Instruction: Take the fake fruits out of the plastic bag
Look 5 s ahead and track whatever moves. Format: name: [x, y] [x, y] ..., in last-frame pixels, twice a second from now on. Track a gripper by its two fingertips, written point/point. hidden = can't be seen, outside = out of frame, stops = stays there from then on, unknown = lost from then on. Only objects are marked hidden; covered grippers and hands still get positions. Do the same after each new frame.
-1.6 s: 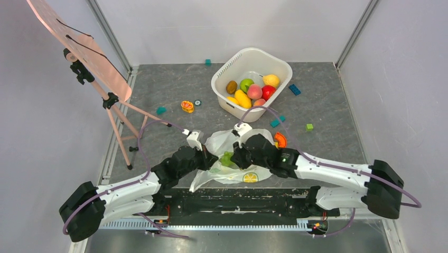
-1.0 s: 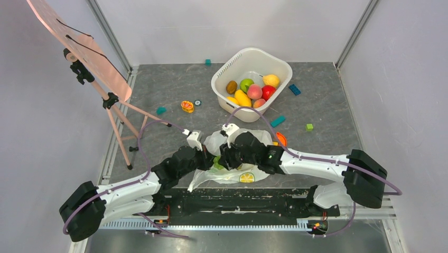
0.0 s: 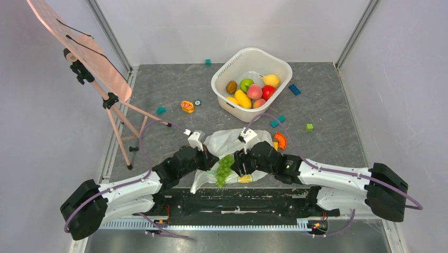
green grape bunch: [224, 169] [224, 169] [224, 170] [224, 170] [224, 169] [226, 169] [229, 164] [232, 141] [228, 109] [242, 79] [246, 75]
robot's right gripper: [231, 166]/[240, 160] [230, 170]/[236, 165] [230, 171]/[236, 167] [230, 171]/[236, 168] [232, 169]/[232, 169] [236, 162]/[236, 162] [235, 150]/[235, 150] [226, 127]/[226, 127] [222, 90]/[223, 89] [243, 53]/[243, 53] [250, 58]/[250, 58]

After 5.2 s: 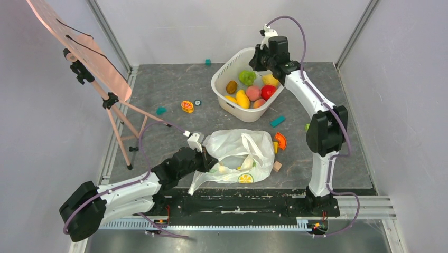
white plastic bag with lemon print: [237, 158] [237, 158] [237, 158] [237, 158] [236, 157] [235, 154] [234, 151] [232, 151] [231, 150] [231, 152] [233, 162]
robot's right gripper: [251, 63]/[251, 63] [256, 76]/[264, 77] [250, 76]/[261, 74] [223, 149]/[227, 143] [235, 164]/[237, 161] [243, 152]/[249, 148] [243, 146]/[253, 140] [233, 145]/[240, 138] [235, 138]/[244, 129] [235, 137]/[238, 133] [239, 160]/[241, 154]

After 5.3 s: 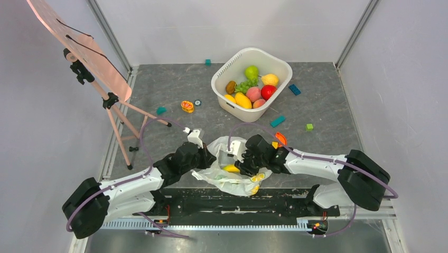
white plastic bag with lemon print: [234, 166] [234, 164] [234, 164] [235, 165] [233, 163] [226, 159] [226, 157] [230, 156] [234, 155] stops
yellow banana: [235, 169] [233, 166] [233, 167] [233, 169] [228, 157] [222, 131] [225, 106] [235, 91] [246, 81] [251, 87] [249, 87]
robot's right gripper: [241, 173]/[243, 166] [237, 171]/[241, 157] [229, 173]/[229, 158] [233, 173]/[233, 165] [228, 162]/[229, 155] [218, 131]/[223, 126] [223, 106]/[228, 100] [232, 88]/[237, 83] [249, 57]/[255, 55] [256, 72]/[262, 72] [253, 76]/[263, 75]

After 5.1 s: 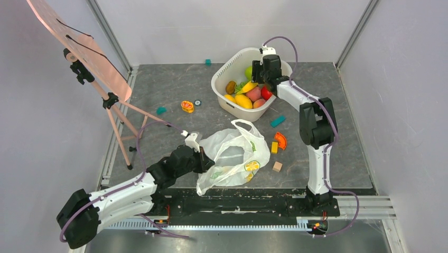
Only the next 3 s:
white plastic bag with lemon print: [234, 155] [234, 155] [236, 154] [234, 144] [229, 145] [226, 147] [225, 147]
robot's left gripper: [214, 162]/[214, 162] [214, 162]/[214, 162] [217, 155]/[217, 155] [224, 136]/[226, 138] [213, 150]/[226, 158] [199, 149]/[214, 154] [189, 150]/[206, 153]
robot's right gripper: [253, 76]/[263, 75] [256, 72]/[272, 69] [285, 94]/[307, 93] [299, 114]/[321, 116] [297, 127]/[320, 130] [296, 136]/[317, 138] [296, 136]/[318, 139]

